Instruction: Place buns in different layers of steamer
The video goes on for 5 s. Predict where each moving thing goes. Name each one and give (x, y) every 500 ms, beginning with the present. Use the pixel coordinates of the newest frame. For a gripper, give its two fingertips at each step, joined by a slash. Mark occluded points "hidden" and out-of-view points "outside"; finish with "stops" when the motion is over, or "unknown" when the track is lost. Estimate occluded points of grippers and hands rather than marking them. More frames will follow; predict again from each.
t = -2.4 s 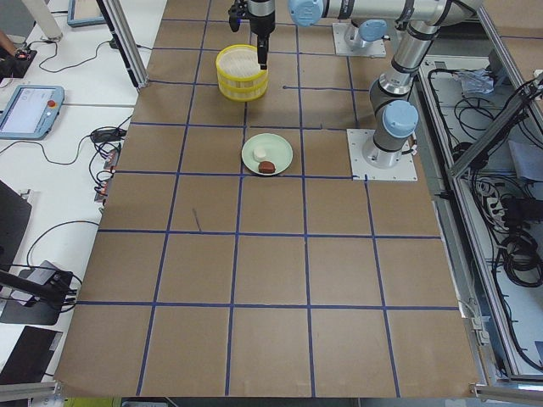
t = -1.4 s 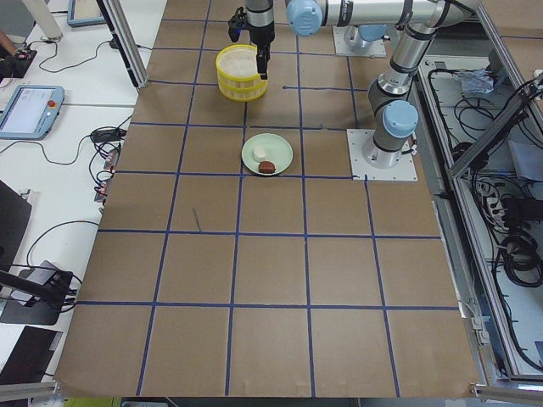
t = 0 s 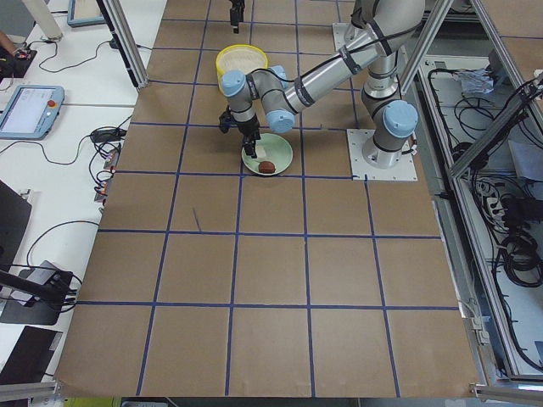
white bun: (260, 153) (260, 153) (253, 137) (246, 117) (242, 105) (239, 94) (235, 85) (231, 79) (227, 73) (227, 73) hidden
yellow steamer layer: (242, 67) (242, 67) (242, 66) (242, 65) (241, 55) (240, 43) (240, 31) (241, 25) (242, 19) (230, 31) (232, 45)
robot's left gripper: (255, 158)/(259, 141) (257, 161)/(260, 145) (253, 152)/(253, 148) (244, 120)/(244, 118) (242, 99)/(242, 96) (238, 94)/(238, 92) (235, 76)/(235, 74) (238, 69)/(238, 65) (238, 76)/(237, 59) (235, 96)/(239, 80) (242, 132)/(249, 116)
robot's right gripper: (237, 35)/(242, 24) (238, 44)/(243, 34) (240, 51)/(244, 40) (245, 54)/(247, 49) (247, 50)/(247, 49) (246, 31)/(246, 29) (244, 9)/(244, 8) (245, 8)/(245, 7) (244, 8)/(244, 6) (238, 18)/(239, 17) (237, 41)/(238, 40)

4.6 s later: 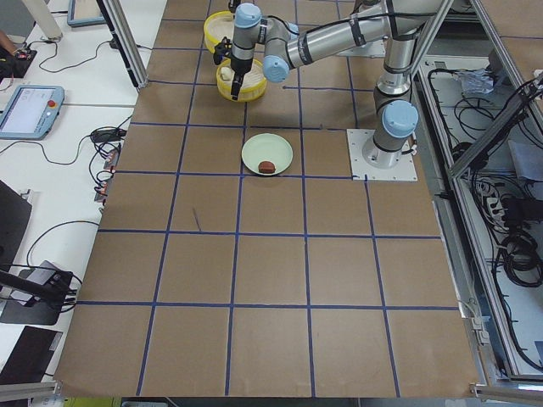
brown bun: (266, 167) (266, 167) (266, 167) (266, 167) (263, 163) (256, 155) (249, 147) (238, 113) (229, 78) (231, 75) (233, 73)
yellow steamer layer: (228, 32) (232, 47) (236, 61) (239, 63) stops
robot's left gripper: (235, 100)/(240, 85) (245, 138)/(252, 122) (260, 172)/(266, 154) (268, 176)/(271, 157) (269, 170)/(271, 158) (268, 163)/(268, 161) (252, 147)/(252, 146) (236, 108)/(237, 107) (233, 78)/(233, 77) (229, 62)/(229, 60) (232, 65)/(228, 53)
robot's right gripper: (237, 21)/(238, 20) (238, 43)/(239, 42) (243, 46)/(244, 45) (247, 50)/(248, 48) (247, 50)/(247, 49) (247, 50)/(248, 49) (247, 51)/(248, 50) (247, 52)/(248, 48) (242, 35)/(245, 27) outside outside

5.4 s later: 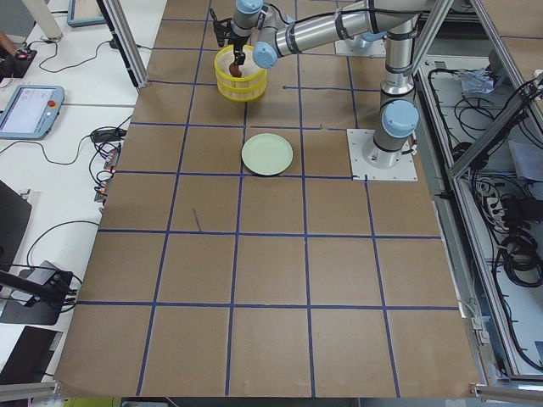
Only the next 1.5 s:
robot's left gripper: (236, 65)/(230, 46) (236, 65)/(234, 47) (226, 81)/(226, 63) (247, 73)/(245, 53)

